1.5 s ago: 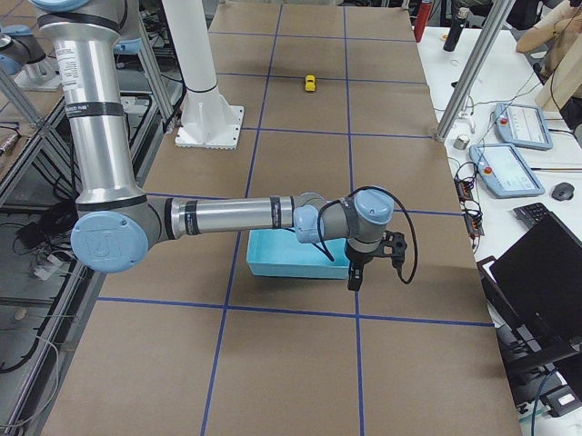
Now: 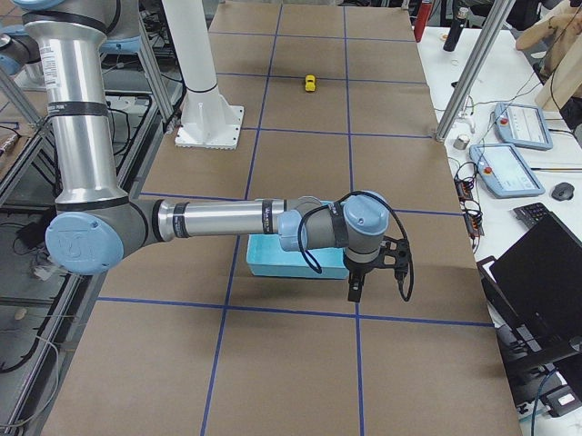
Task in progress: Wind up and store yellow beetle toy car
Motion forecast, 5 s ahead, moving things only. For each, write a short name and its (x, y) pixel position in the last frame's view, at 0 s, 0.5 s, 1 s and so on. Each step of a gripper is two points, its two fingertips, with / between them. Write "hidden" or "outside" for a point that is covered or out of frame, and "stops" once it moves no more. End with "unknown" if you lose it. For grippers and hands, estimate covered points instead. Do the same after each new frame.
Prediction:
robot's left gripper: outside/(306, 2) outside/(306, 1) outside outside (318, 3)/(308, 11) (308, 22)/(293, 28) (304, 32)/(287, 37) (302, 46)/(284, 49) (310, 56)/(291, 59) (315, 66)/(297, 68) (319, 76)/(302, 78)
robot's right gripper: (358, 265)/(354, 297) (352, 272)/(349, 305) (349, 280)/(346, 313) stops

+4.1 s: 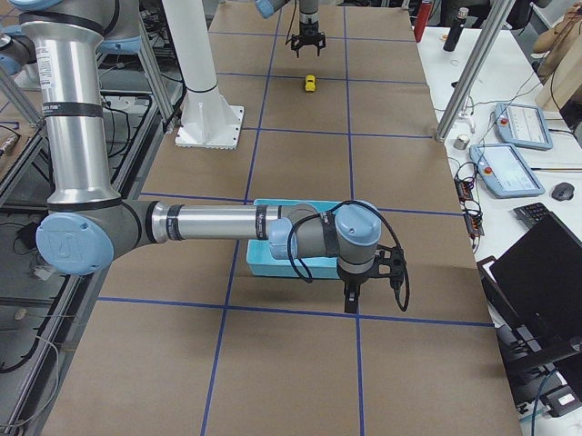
robot's left gripper: (312, 60)/(293, 62) (316, 69)/(298, 70) (320, 77)/(302, 79) (316, 83)/(298, 84) (314, 87)/(297, 87) (313, 88)/(297, 88) (311, 89)/(299, 89) (305, 89)/(305, 89) stops

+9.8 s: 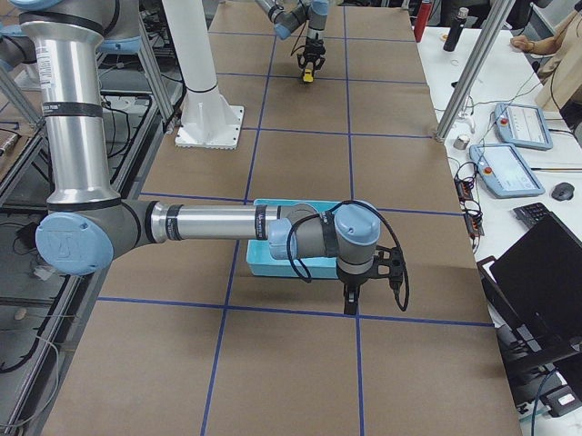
yellow beetle toy car: (308, 74) (309, 73) (310, 72) (310, 71) (310, 69) (310, 67) (311, 65) (312, 62) (311, 61) (310, 80) (308, 108)
robot's left gripper: (302, 82)/(302, 82) (303, 81)/(303, 81) (304, 79)/(304, 79) (304, 79)/(304, 79) (304, 76)/(304, 76) (304, 74)/(304, 74) (305, 72)/(305, 72) (305, 67)/(305, 67) (308, 64)/(302, 63) (314, 58)/(299, 56) (315, 57)/(300, 55)

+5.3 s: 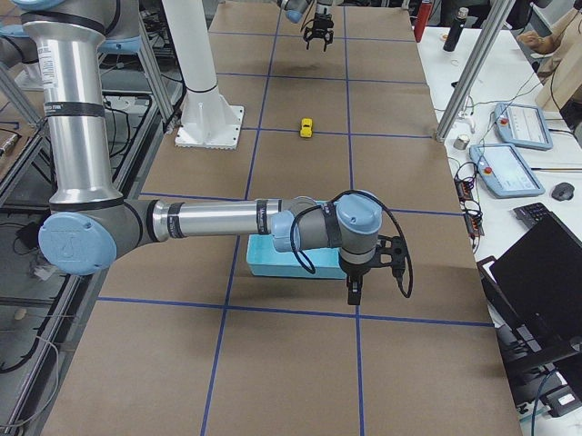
yellow beetle toy car: (306, 128) (306, 131) (306, 135) (306, 137) hidden hidden hidden (306, 137) (307, 139) stops
robot's left gripper: (316, 57)/(301, 55) (320, 54)/(307, 55) (324, 47)/(315, 51) (326, 28)/(323, 35) (322, 9)/(323, 17) (312, 2)/(315, 9) outside/(312, 5) stops
robot's right gripper: (354, 268)/(353, 300) (356, 263)/(356, 295) (361, 245)/(365, 275) (355, 211)/(364, 237) (337, 172)/(352, 191) (322, 144)/(339, 160) (310, 127)/(329, 137) (300, 128)/(319, 134) (304, 131)/(322, 136) (298, 125)/(317, 131) (300, 132)/(318, 138)

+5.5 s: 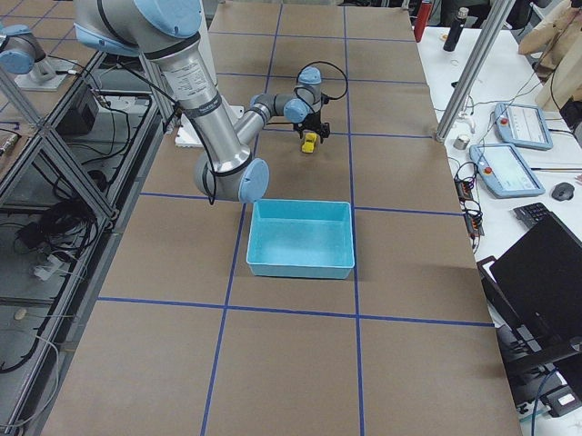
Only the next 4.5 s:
yellow beetle toy car: (309, 143) (309, 141) (305, 152) (297, 180) (292, 209) (295, 240) (294, 252) (293, 255) stops
robot's right gripper: (303, 139)/(321, 144) (307, 143)/(317, 146) (304, 143)/(314, 146) (299, 169)/(311, 173) (285, 206)/(298, 209) (290, 237)/(302, 239) (288, 249)/(301, 250) (281, 239)/(307, 244) (287, 260)/(312, 279) (305, 273)/(314, 307)

